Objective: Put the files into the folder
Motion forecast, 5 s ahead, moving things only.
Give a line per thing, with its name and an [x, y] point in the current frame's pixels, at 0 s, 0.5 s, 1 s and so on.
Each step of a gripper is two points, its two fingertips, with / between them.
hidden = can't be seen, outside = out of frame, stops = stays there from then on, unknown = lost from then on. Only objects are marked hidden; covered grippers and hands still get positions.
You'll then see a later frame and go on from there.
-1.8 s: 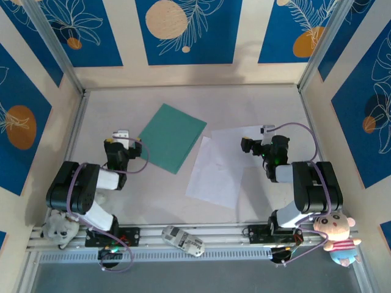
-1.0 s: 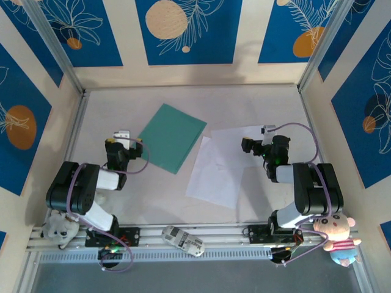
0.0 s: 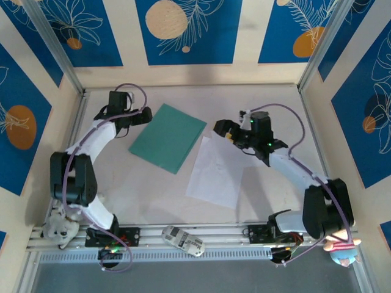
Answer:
green folder: [169, 138] [169, 138] [169, 138] [169, 138] [169, 138] [168, 138] [167, 139] [168, 139] [173, 136] [181, 132] [188, 129]
robot's left gripper: [128, 118]/[147, 114] [132, 129]/[150, 123] [135, 134]/[153, 128] [136, 135]/[154, 129] [136, 136]/[154, 130] [138, 137]/[154, 131] [138, 142]/[155, 134] [141, 152]/[156, 141] [148, 153]/[161, 141] [163, 150]/[176, 138] [168, 148]/[181, 136]
robot's right gripper: [214, 127]/[227, 135] [185, 132]/[197, 141] [179, 132]/[191, 142] [178, 134]/[190, 144] [179, 139]/[191, 148] [177, 138]/[189, 147] [174, 135]/[186, 145] [172, 126]/[184, 136] [169, 123]/[181, 133] [187, 118]/[198, 129] [195, 117]/[205, 129]

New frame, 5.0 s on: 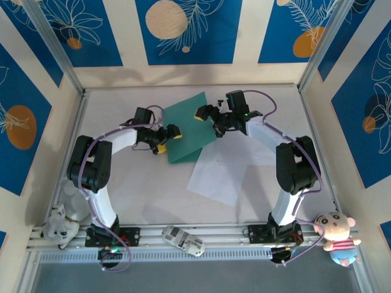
green folder: [188, 129] [183, 128] [179, 126] [174, 126] [169, 128] [164, 137] [164, 137] [164, 137] [168, 137] [172, 137] [174, 137]
robot's left gripper: [168, 148]/[181, 137] [150, 146]/[164, 136] [122, 136]/[141, 128] [112, 136]/[133, 129] [114, 133]/[135, 126] [131, 132]/[149, 124] [169, 123]/[185, 119] [192, 129]/[208, 127] [198, 130]/[213, 130] [204, 134]/[218, 135] [206, 129]/[222, 130]
robot's right gripper: [195, 117]/[205, 129] [183, 110]/[194, 121] [150, 107]/[161, 117] [135, 116]/[147, 127] [133, 114]/[146, 125] [161, 109]/[174, 121] [209, 127]/[220, 140] [239, 148]/[250, 162] [245, 154]/[255, 169] [245, 155]/[255, 170] [242, 155]/[252, 171]

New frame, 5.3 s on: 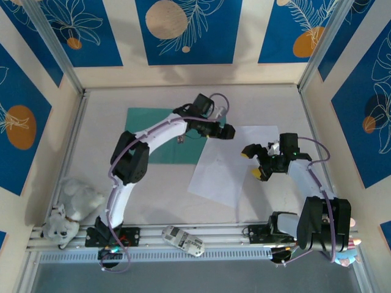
robot's left gripper: [219, 136]/[234, 137] [225, 159]/[241, 160] [221, 165]/[237, 166] [221, 165]/[238, 166] [198, 153]/[214, 153] [188, 165]/[200, 165] [193, 167]/[201, 167] [195, 170]/[203, 170] [196, 171]/[205, 170] [197, 172]/[205, 170] [199, 170]/[207, 168]
robot's right gripper: [242, 155]/[251, 170] [252, 152]/[260, 168] [255, 156]/[262, 173] [252, 155]/[259, 173] [239, 158]/[248, 175] [232, 163]/[242, 179] [230, 160]/[240, 176] stops

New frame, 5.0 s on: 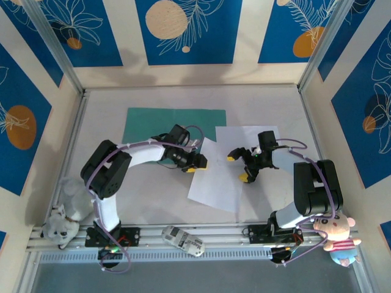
white paper sheet: [219, 175] [219, 174] [214, 174] [196, 150] [194, 131] [206, 128] [204, 140] [200, 142] stops
robot's left gripper: [199, 170]/[207, 168] [201, 170]/[207, 168] [197, 169]/[197, 169] [186, 143]/[186, 143] [192, 126]/[192, 126] [202, 120]/[202, 120] [184, 132]/[184, 132] [180, 136]/[180, 136] [179, 134]/[179, 134] [176, 133]/[176, 133] [176, 133]/[176, 133]
robot's right gripper: [228, 160]/[238, 176] [227, 160]/[238, 176] [225, 155]/[235, 171] [223, 151]/[230, 165] [225, 143]/[226, 156] [222, 133]/[220, 148] [222, 124]/[217, 137] [218, 131]/[214, 141] [215, 135]/[213, 142] [213, 138]/[212, 143] [212, 141]/[211, 142]

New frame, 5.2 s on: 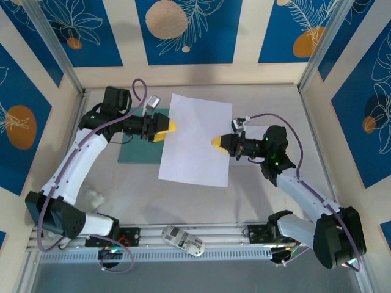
green folder: [174, 137] [174, 137] [174, 137] [177, 138] [184, 144] [189, 152] stops
white paper sheet: [197, 141] [214, 136] [230, 131] [243, 130] [247, 131] [246, 131] [221, 124] [181, 124] [174, 126] [175, 127] [177, 129]
robot's left gripper: [172, 134]/[176, 128] [154, 140]/[169, 133] [173, 146]/[186, 143] [183, 153]/[195, 152] [195, 160]/[205, 161] [197, 170]/[207, 169] [155, 150]/[170, 145] [135, 173]/[151, 165] stops
robot's right gripper: [212, 142]/[212, 142] [218, 133]/[218, 133] [230, 130]/[231, 130] [244, 129]/[244, 129] [249, 129]/[250, 129] [246, 129]/[246, 129] [222, 122]/[222, 122] [182, 124]/[182, 124] [183, 128]/[183, 128] stops

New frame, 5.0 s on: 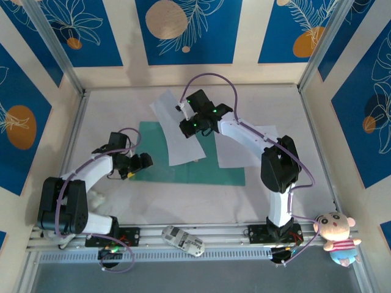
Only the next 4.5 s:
white paper sheet: [177, 129] [177, 134] [177, 134] [175, 131] [174, 135] [174, 138] [172, 139] [169, 139] [166, 140] [165, 143]
robot's right gripper: [183, 128]/[183, 128] [183, 133]/[183, 133] [183, 133]/[183, 133] [181, 131]/[181, 131] [180, 135]/[181, 135] [180, 138]/[180, 138] [179, 139]/[179, 138] [175, 139]/[176, 139] [173, 139]/[173, 139] [172, 143]/[173, 143]

